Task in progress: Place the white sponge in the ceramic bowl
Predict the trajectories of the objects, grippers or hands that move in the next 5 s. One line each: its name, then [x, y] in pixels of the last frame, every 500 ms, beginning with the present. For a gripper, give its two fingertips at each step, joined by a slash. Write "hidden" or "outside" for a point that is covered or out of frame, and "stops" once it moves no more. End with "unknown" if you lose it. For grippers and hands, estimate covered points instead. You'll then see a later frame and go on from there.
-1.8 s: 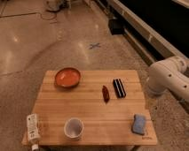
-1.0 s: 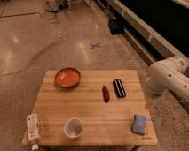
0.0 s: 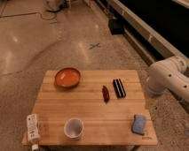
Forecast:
blue sponge: [139, 124] [139, 124] [139, 124] [139, 124] [139, 124] [139, 124] [139, 124] [139, 125] [138, 125] [136, 121] [131, 114]
robot's right gripper: [145, 107]/[140, 89] [145, 107]/[140, 89] [146, 109]/[138, 92] [149, 115]/[137, 100] [151, 118]/[138, 104] [150, 122]/[137, 108] [149, 123]/[136, 110] [147, 123]/[137, 113] [141, 118]/[140, 117] [140, 113]/[139, 112] [135, 105]/[134, 104]

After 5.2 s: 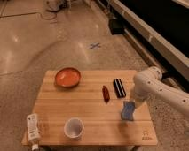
blue sponge: [128, 111] [128, 111] [127, 108] [119, 95] [110, 83] [96, 76] [85, 72] [80, 70] [80, 70] [81, 69] [76, 71]
robot's right gripper: [131, 102]/[130, 101] [132, 103]/[131, 102] [130, 101]/[129, 100] [122, 87]/[121, 86] [111, 76]/[110, 75] [97, 69]/[96, 69] [85, 65]/[84, 64] [81, 63]/[80, 62] [81, 63]/[80, 62] [80, 62]/[79, 62] [75, 64]/[74, 63]

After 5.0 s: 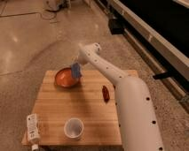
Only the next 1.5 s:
blue sponge: [76, 71] [71, 73] [70, 74] [69, 79]
robot's right gripper: [75, 64]/[74, 63] [72, 68]/[66, 65] [74, 69]/[64, 64] [74, 69]/[64, 64]

